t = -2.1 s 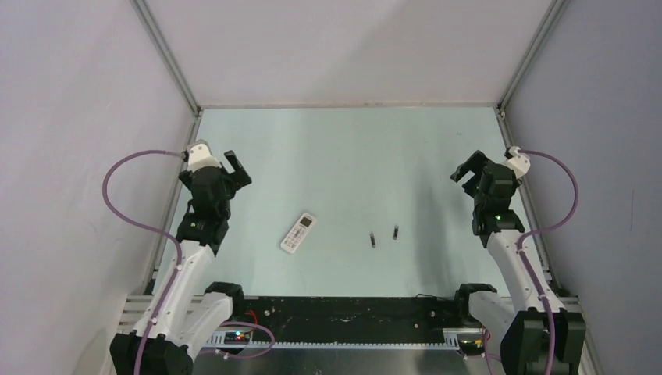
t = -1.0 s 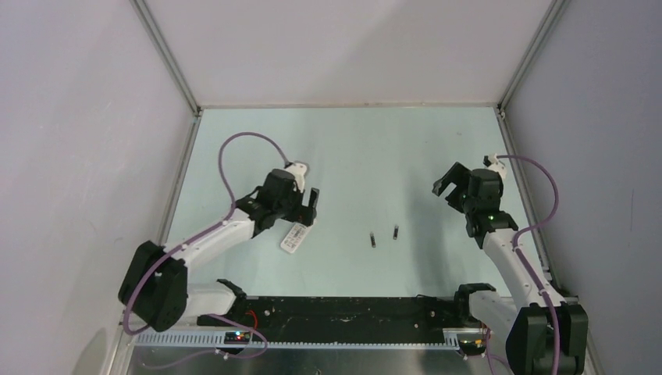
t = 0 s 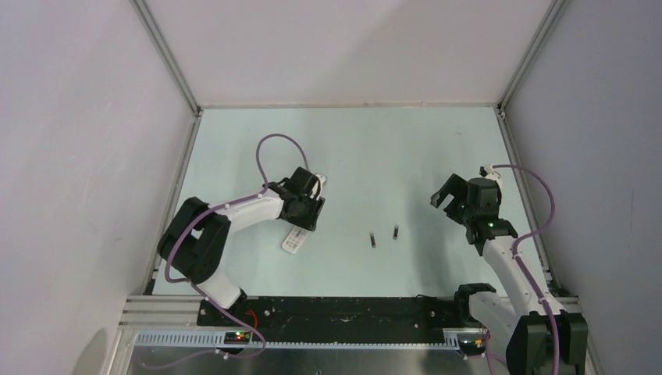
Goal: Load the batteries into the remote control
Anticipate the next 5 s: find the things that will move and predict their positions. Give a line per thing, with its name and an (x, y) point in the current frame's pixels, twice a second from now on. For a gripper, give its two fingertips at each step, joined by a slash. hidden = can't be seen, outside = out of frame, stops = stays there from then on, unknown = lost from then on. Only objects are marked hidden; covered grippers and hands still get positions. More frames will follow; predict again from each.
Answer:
white remote control: (300, 232) (321, 195) (340, 159) (337, 171) (338, 175) (339, 174) (337, 166) (334, 174) stops
robot's left gripper: (302, 223)/(314, 228) (324, 182)/(337, 187) (349, 143)/(356, 153) (349, 155)/(349, 171) (351, 160)/(350, 177) (350, 158)/(351, 174) (340, 146)/(350, 174) (325, 144)/(344, 160) (329, 162)/(340, 170) (335, 177)/(341, 181) (335, 177)/(340, 180)
robot's right gripper: (433, 196)/(457, 211) (406, 180)/(428, 186) (370, 164)/(383, 147) (348, 202)/(345, 168) (321, 208)/(317, 176) (315, 197)/(314, 174) (315, 186)/(320, 170) (327, 192)/(337, 175) (335, 193)/(346, 176) (337, 194)/(348, 177) (334, 197)/(355, 168)

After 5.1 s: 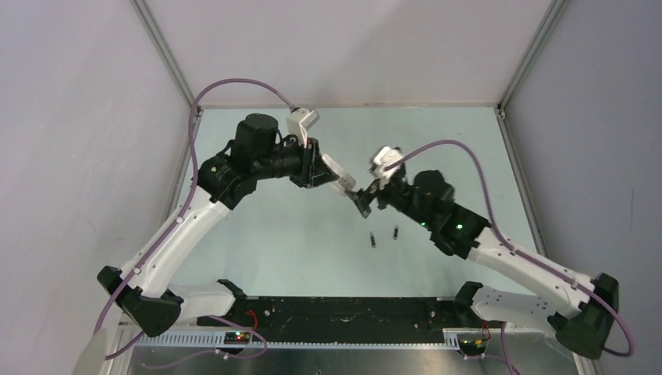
white remote control: (334, 171) (335, 163) (340, 150) (342, 134) (341, 124) (339, 125) (335, 127) (332, 132) (330, 143) (329, 148) (328, 149)
white battery cover: (345, 181) (347, 172) (353, 160) (357, 142) (356, 131) (354, 131) (350, 132) (346, 139) (344, 148) (342, 154) (341, 154)
robot's left gripper: (331, 172)/(336, 175) (333, 161)/(337, 163) (336, 147)/(340, 147) (336, 131)/(339, 129) (332, 122)/(337, 117) (324, 124)/(330, 118) (326, 122)/(329, 119) (325, 127)/(328, 125) (324, 141)/(328, 139) stops
robot's right gripper: (346, 190)/(369, 163) (384, 155)/(402, 156) (364, 154)/(372, 159) (357, 138)/(354, 144) (357, 130)/(355, 132) (356, 130)/(354, 133) (352, 131)/(350, 133) (375, 124)/(374, 135) (362, 143)/(364, 147) (350, 151)/(352, 155) (347, 154)/(350, 159)

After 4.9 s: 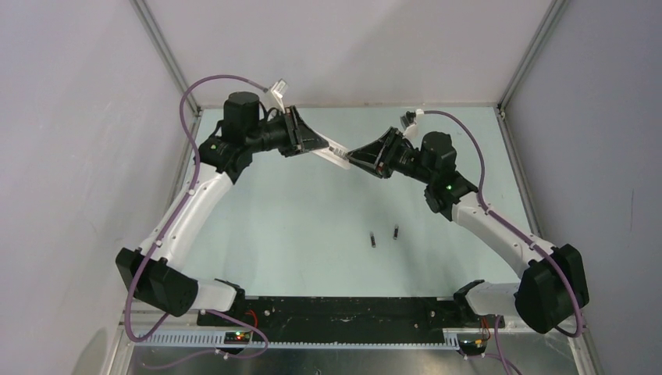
white remote control: (328, 149) (328, 150) (328, 151) (328, 152) (325, 148) (323, 142) (322, 144) (320, 150) (316, 164) (311, 179) (308, 184)
white battery cover: (341, 154) (341, 155) (341, 156) (340, 156) (337, 152) (335, 146) (334, 147) (330, 151) (321, 171) (297, 258) (269, 272)
robot's left gripper: (324, 145)/(328, 143) (324, 146)/(328, 144) (325, 148)/(329, 146) (324, 148)/(329, 147) (322, 144)/(326, 143) (320, 138)/(324, 137) (318, 139)/(322, 138) (316, 142)/(321, 141) (314, 162)/(320, 161) (307, 176)/(312, 175) (303, 178)/(308, 178)
robot's right gripper: (347, 154)/(350, 159) (346, 154)/(348, 158) (346, 154)/(349, 159) (345, 155)/(348, 160) (341, 150)/(342, 155) (340, 144)/(340, 147) (339, 144)/(339, 147) (338, 147)/(338, 150) (333, 154)/(333, 157) (342, 168)/(344, 171) (345, 174)/(363, 181)

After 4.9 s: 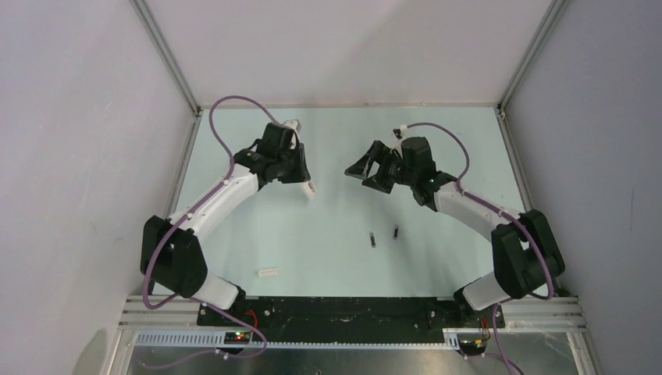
white remote control: (306, 183) (322, 187) (333, 185) (335, 186) (334, 185) (333, 184) (332, 181) (331, 172) (336, 158) (332, 160) (327, 163)
robot's left gripper: (303, 177)/(309, 177) (318, 181)/(322, 181) (334, 182)/(337, 183) (332, 180)/(334, 181) (331, 179)/(334, 181) (331, 180)/(334, 182) (331, 179)/(334, 180) (330, 162)/(339, 162) (328, 158)/(338, 157) (331, 151)/(337, 150) (328, 150)/(332, 150)
robot's right gripper: (346, 172)/(362, 182) (336, 198)/(351, 184) (333, 204)/(349, 182) (347, 196)/(365, 174) (343, 202)/(360, 179) (329, 208)/(346, 184) (332, 200)/(341, 187) (327, 191)/(338, 180) (328, 178)/(340, 170) (325, 181)/(336, 174) (325, 181)/(347, 168)

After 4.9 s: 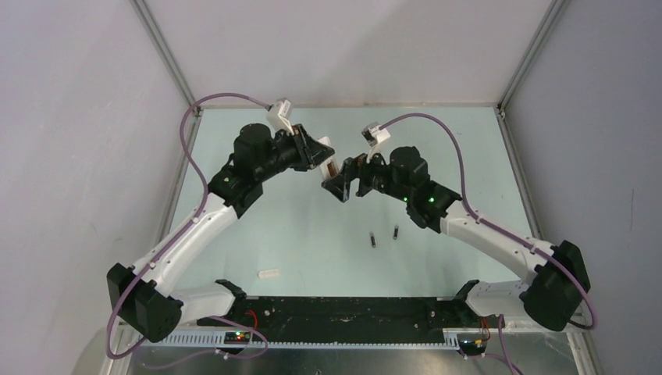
white remote control: (328, 162) (321, 172) (308, 185) (306, 190) (309, 192) (321, 185) (335, 172) (340, 174) stops
small black battery: (372, 239) (372, 239) (372, 239) (372, 239) (371, 235) (363, 208) (357, 183) (351, 176) (348, 178) stops
robot's left gripper: (329, 150)/(333, 150) (321, 157)/(325, 158) (308, 172)/(312, 172) (307, 177)/(311, 176) (308, 178)/(312, 178) (322, 173)/(325, 172) (339, 157)/(341, 155) (343, 161)/(346, 159) stops
robot's right gripper: (323, 182)/(344, 170) (356, 182)/(375, 177) (369, 224)/(376, 222) (367, 236)/(375, 234) (371, 234)/(372, 234) (361, 193)/(361, 193) (356, 172)/(357, 172) (351, 165)/(351, 165) (344, 169)/(345, 168) stops

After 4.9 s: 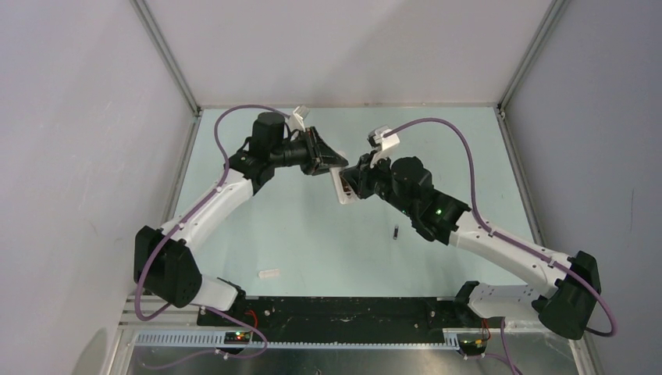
white remote control: (342, 177) (339, 179) (338, 180) (337, 181) (336, 183) (337, 185) (337, 186) (337, 188) (333, 185) stops
small black battery: (345, 181) (343, 183) (341, 185) (340, 187) (339, 188) (340, 189) (340, 191) (340, 193) (337, 190) stops
robot's left gripper: (345, 165)/(347, 163) (342, 166)/(345, 164) (341, 168)/(344, 166) (340, 170)/(343, 167) (339, 171)/(342, 169) (340, 173)/(343, 170) (341, 174)/(344, 172) (340, 176)/(343, 174) (337, 176)/(340, 174) (334, 172)/(337, 170) (334, 172)/(337, 170)
robot's right gripper: (343, 172)/(344, 171) (340, 176)/(343, 174) (335, 180)/(350, 172) (343, 173)/(353, 169) (341, 178)/(343, 178) (339, 176)/(342, 175) (338, 178)/(340, 177) (337, 181)/(339, 181) (335, 183)/(335, 183) (332, 186)/(333, 186) (333, 174)/(337, 172)

